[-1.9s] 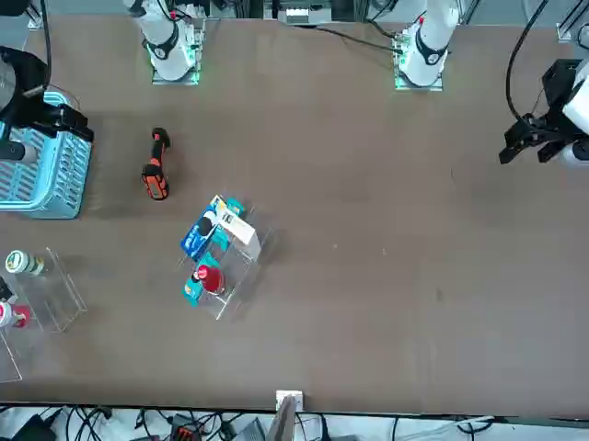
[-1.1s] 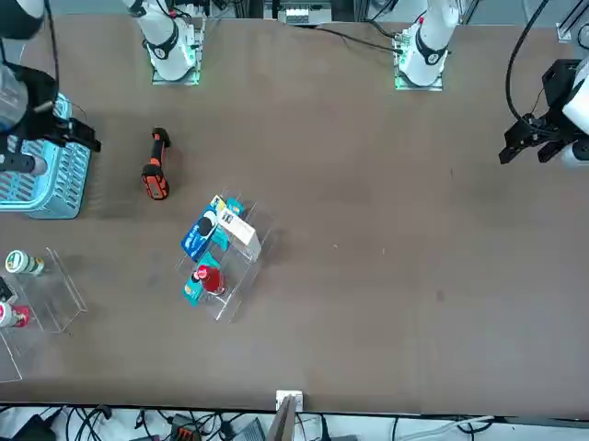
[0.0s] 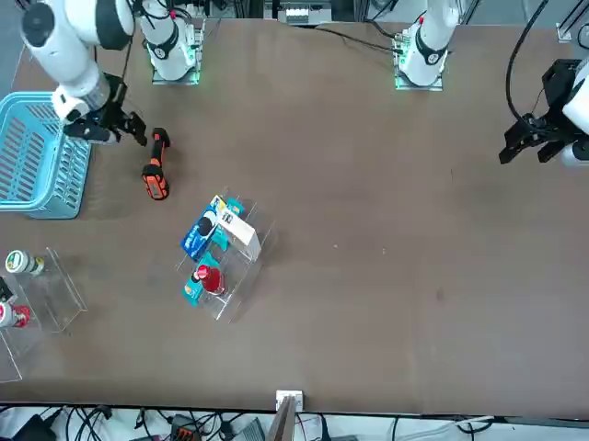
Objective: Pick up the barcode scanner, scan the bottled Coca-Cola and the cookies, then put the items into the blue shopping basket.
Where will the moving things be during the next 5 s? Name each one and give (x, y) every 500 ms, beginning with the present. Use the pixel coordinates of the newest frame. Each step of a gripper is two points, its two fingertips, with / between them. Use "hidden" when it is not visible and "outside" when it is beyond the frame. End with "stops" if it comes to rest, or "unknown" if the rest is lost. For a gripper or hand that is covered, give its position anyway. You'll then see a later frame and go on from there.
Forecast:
orange and black barcode scanner: (156, 167) (156, 167) (156, 167) (156, 167) (156, 167) (152, 168) (139, 167) (142, 170) (165, 181) (174, 193) (179, 197)
left gripper: (145, 144)/(121, 141) (153, 151)/(130, 149) (161, 158)/(140, 156) (168, 164)/(148, 163) (165, 165)/(151, 165) (159, 167)/(148, 167) (147, 166)/(135, 167) (151, 169)/(140, 172) (173, 179)/(166, 185) (180, 191)/(175, 198) (185, 196)/(180, 203)

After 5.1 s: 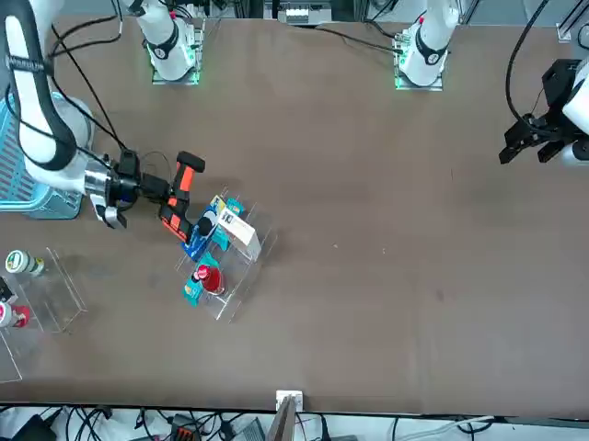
orange and black barcode scanner: (180, 198) (186, 210) (188, 216) (191, 216) (194, 218) (193, 225) (192, 232) (192, 235) (199, 225) (203, 208) (203, 200)
left gripper: (186, 198)/(181, 205) (192, 211)/(187, 219) (193, 216)/(188, 223) (197, 215)/(192, 223) (200, 217)/(195, 225) (199, 223)/(193, 231) (198, 229)/(192, 238) (198, 233)/(192, 241) (205, 223)/(199, 231) (209, 206)/(205, 215) (210, 198)/(206, 207)

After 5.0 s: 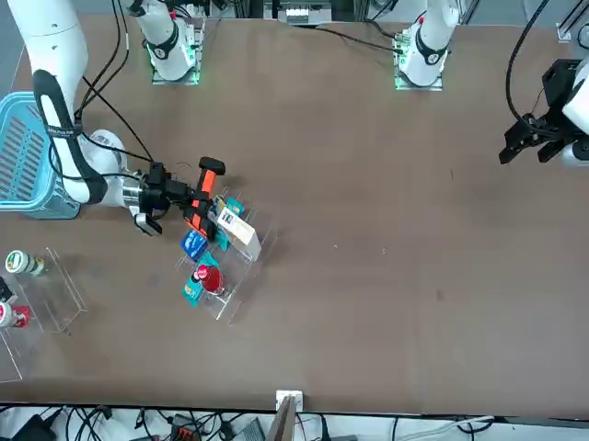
orange and black barcode scanner: (203, 200) (187, 196) (144, 197) (135, 190) (137, 181) (143, 175) (149, 167) stops
left gripper: (210, 198)/(206, 207) (192, 195)/(190, 204) (152, 192)/(149, 201) (143, 185)/(138, 193) (146, 177)/(135, 181) (153, 172)/(140, 173) (158, 164)/(145, 165) (162, 164)/(146, 164) (160, 170)/(136, 169) (133, 171)/(103, 173) (102, 157)/(67, 162)

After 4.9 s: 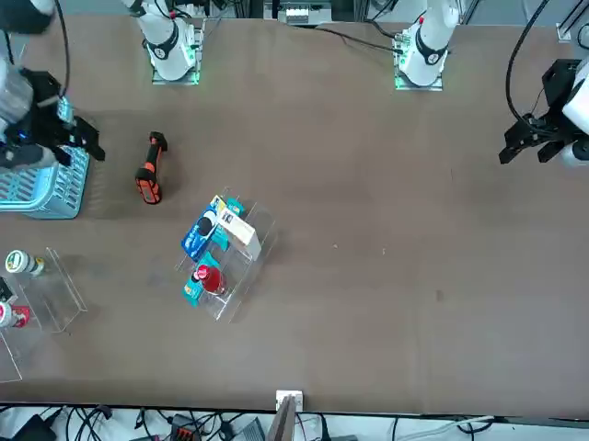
left gripper: (102, 159)/(68, 164) (100, 152)/(64, 155) (105, 149)/(68, 151) (118, 149)/(81, 152) (165, 183)/(138, 190) (210, 223)/(187, 238) (223, 242)/(201, 256) (221, 251)/(199, 263) (218, 259)/(196, 271) (215, 262)/(197, 272) (212, 266)/(199, 273)

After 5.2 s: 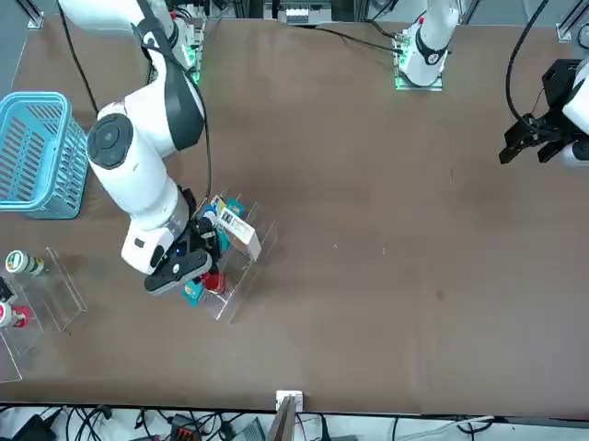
red Coca-Cola bottle: (213, 279) (175, 253) (87, 194) (38, 157) (15, 141) (13, 145) (19, 154) (25, 162) (30, 168) stops
left gripper: (211, 267)/(200, 274) (172, 239)/(159, 248) (76, 180)/(63, 194) (21, 141)/(14, 156) (3, 124)/(0, 139) outside outside (18, 150)/(9, 164) (30, 157)/(20, 171) (30, 157)/(14, 175) (26, 155)/(4, 180)

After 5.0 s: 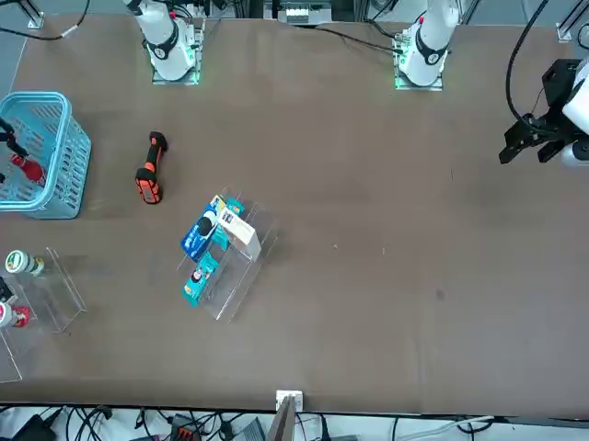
left gripper: (26, 155)/(4, 180) (22, 160)/(2, 185) (17, 165)/(0, 190) (96, 177)/(66, 207) (164, 181)/(135, 203) (220, 179)/(196, 203) (237, 192)/(214, 216) (241, 206)/(218, 229) (241, 210)/(220, 232) (241, 217)/(226, 234) (240, 219)/(228, 232)

